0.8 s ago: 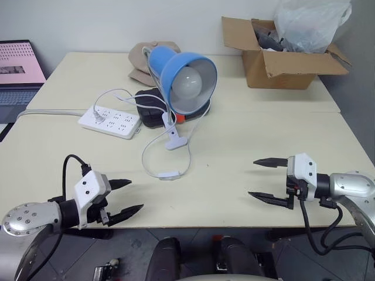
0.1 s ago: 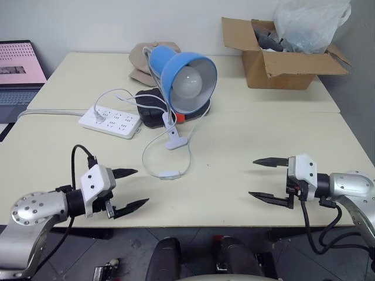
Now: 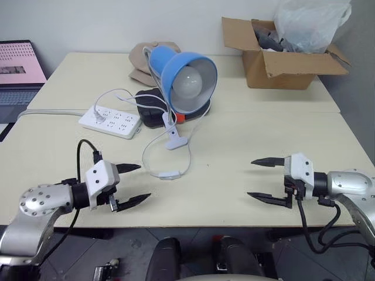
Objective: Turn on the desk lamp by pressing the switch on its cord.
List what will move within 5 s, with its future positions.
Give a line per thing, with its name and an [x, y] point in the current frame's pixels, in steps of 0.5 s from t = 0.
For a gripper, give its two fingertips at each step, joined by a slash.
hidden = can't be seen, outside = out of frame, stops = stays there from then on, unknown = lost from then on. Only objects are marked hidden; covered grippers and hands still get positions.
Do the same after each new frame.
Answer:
white inline cord switch: [169, 175] [169, 175] [170, 173] [178, 168] [194, 165] [201, 163] [201, 163] [201, 163] [204, 161] [207, 154] [209, 156]
left gripper: [141, 166]/[152, 193] [156, 162]/[163, 187] [164, 165]/[167, 180] [172, 166]/[174, 174] [188, 162]/[189, 170] [195, 161]/[196, 169] [195, 161]/[196, 169] [196, 161]/[197, 168] [198, 158]/[200, 165] [200, 152]/[203, 158] [180, 149]/[184, 166]
right gripper: [251, 163]/[247, 193] [246, 164]/[241, 193] [245, 164]/[239, 194] [238, 160]/[232, 190] [222, 148]/[215, 178] [211, 147]/[206, 172] [204, 155]/[202, 170] [207, 158]/[205, 171] [221, 152]/[216, 173] [238, 154]/[230, 181] [252, 151]/[240, 178]

